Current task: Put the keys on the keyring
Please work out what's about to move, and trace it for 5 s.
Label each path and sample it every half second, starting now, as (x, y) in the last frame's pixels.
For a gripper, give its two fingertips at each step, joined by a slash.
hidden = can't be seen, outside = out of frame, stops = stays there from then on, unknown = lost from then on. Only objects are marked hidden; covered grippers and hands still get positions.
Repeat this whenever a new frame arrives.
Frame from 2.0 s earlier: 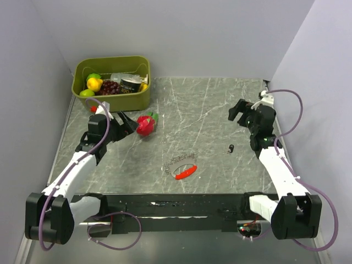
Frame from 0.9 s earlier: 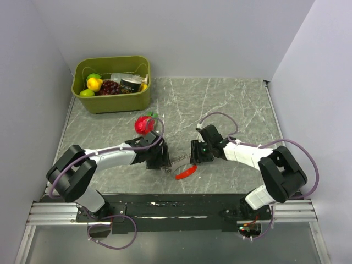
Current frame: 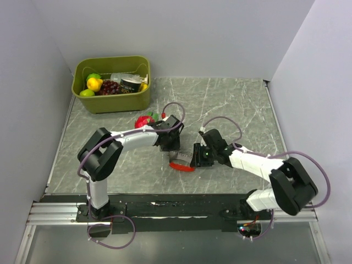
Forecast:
robot's left gripper: (169, 150)/(178, 150) (164, 145)/(177, 145) (168, 158)/(178, 156) (170, 146)/(181, 145) (170, 145)/(181, 145) (170, 147)/(181, 147) (169, 147)/(180, 147) (167, 146)/(178, 146) stops
robot's right gripper: (191, 165)/(196, 165) (194, 155)/(203, 156) (192, 161)/(200, 162) (190, 161)/(198, 162) (196, 157)/(204, 158) (197, 165)/(203, 165) (199, 165)/(199, 165) (199, 159)/(199, 159) (197, 159)/(204, 158) (199, 162)/(199, 162) (193, 168)/(199, 167)

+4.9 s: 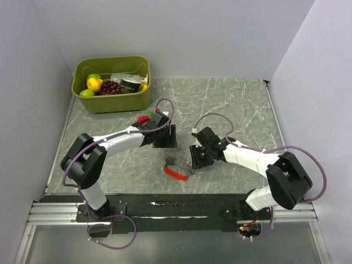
metal keyring holder with red handle: (179, 167) (179, 167) (179, 167) (179, 167) (187, 164) (191, 159) (190, 158) (190, 157) (191, 156) stops
robot's left gripper: (165, 147)/(176, 146) (160, 151)/(171, 151) (159, 157)/(169, 156) (166, 159)/(170, 158) (174, 162)/(177, 162) (177, 166)/(182, 166) (171, 144)/(178, 143) (177, 145)/(182, 144) (180, 154)/(185, 154) (176, 160)/(182, 160) (171, 148)/(178, 147)
robot's right gripper: (193, 169)/(199, 167) (187, 166)/(190, 164) (181, 173)/(181, 173) (183, 172)/(183, 172) (191, 166)/(191, 166) (191, 157)/(191, 157) (200, 156)/(200, 156) (201, 171)/(201, 171) (201, 164)/(201, 164) (205, 164)/(205, 164) (204, 158)/(204, 158)

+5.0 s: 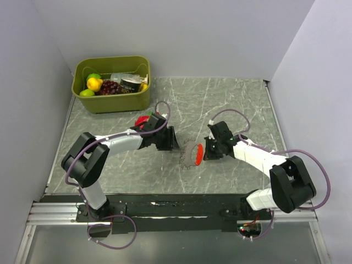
metal keyring holder with red handle: (192, 153) (191, 153) (189, 155) (187, 163) (188, 170) (188, 170) (188, 170) (188, 170) (188, 170) (188, 170) (187, 174)
robot's left gripper: (172, 149)/(179, 148) (172, 142)/(181, 139) (170, 141)/(180, 138) (168, 140)/(178, 137) (167, 141)/(178, 139) (169, 141)/(178, 138) (170, 143)/(179, 141) (180, 145)/(189, 145) (182, 153)/(188, 154) (187, 153)/(187, 153) (186, 156)/(186, 156)
robot's right gripper: (204, 159)/(204, 159) (196, 150)/(196, 150) (191, 156)/(191, 156) (187, 172)/(187, 172) (192, 167)/(193, 167) (194, 149)/(203, 150) (192, 152)/(201, 153) (195, 148)/(204, 150) (199, 150)/(207, 152) (197, 150)/(206, 152) (192, 148)/(199, 149)

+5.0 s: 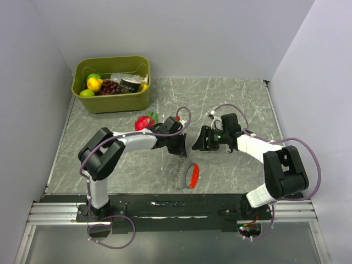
metal keyring holder with red handle: (186, 174) (189, 172) (185, 171) (183, 172) (185, 167) (184, 166) (189, 170) (187, 175) (187, 163) (190, 156) (193, 155)
robot's left gripper: (186, 156)/(186, 156) (189, 152)/(189, 152) (189, 152)/(189, 152) (186, 149)/(190, 150) (181, 142)/(187, 143) (180, 133)/(186, 138) (178, 136)/(180, 145) (185, 142)/(185, 153) (189, 142)/(189, 149) (190, 142)/(191, 145) (191, 143)/(191, 143)
robot's right gripper: (192, 148)/(199, 149) (190, 150)/(194, 150) (191, 152)/(191, 152) (191, 152)/(191, 152) (190, 152)/(190, 152) (190, 150)/(190, 150) (191, 156)/(191, 156) (192, 159)/(192, 159) (191, 144)/(191, 144) (192, 142)/(192, 142) (192, 144)/(193, 140)

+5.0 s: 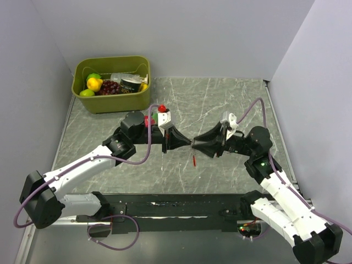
metal keyring holder with red handle: (194, 155) (185, 151) (184, 152) (183, 153) (183, 153) (184, 153) (181, 150) (181, 151) (182, 152) (184, 153) (184, 156)
robot's left gripper: (191, 142)/(191, 142) (187, 138)/(187, 138) (182, 141)/(182, 141) (183, 142)/(183, 142) (182, 141)/(182, 141) (183, 140)/(183, 140) (183, 140)/(183, 140) (184, 140)/(184, 140) (182, 141)/(182, 141) (177, 127)/(180, 135) (165, 122)/(168, 137)
robot's right gripper: (192, 146)/(194, 138) (194, 143)/(198, 126) (187, 144)/(188, 135) (183, 143)/(183, 141) (182, 141)/(182, 141) (185, 145)/(185, 138) (185, 147)/(186, 137) (183, 142)/(184, 137) (183, 140)/(183, 140) (183, 138)/(183, 138) (186, 140)/(186, 140)

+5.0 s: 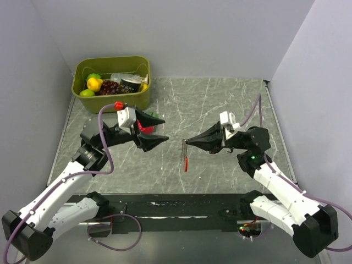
metal keyring holder with red handle: (184, 156) (186, 153) (189, 151) (190, 149) (190, 146) (191, 144) (190, 145) stops
robot's left gripper: (164, 121)/(168, 136) (177, 131)/(177, 144) (184, 131)/(184, 139) (185, 131)/(186, 137) (190, 131)/(190, 135) (194, 133)/(194, 133) (187, 125)/(188, 131) (187, 123)/(189, 131) (187, 126)/(188, 133) (189, 130)/(190, 134) (191, 131)/(191, 131)
robot's right gripper: (186, 140)/(186, 140) (185, 136)/(185, 136) (191, 136)/(191, 136) (192, 133)/(192, 133) stops

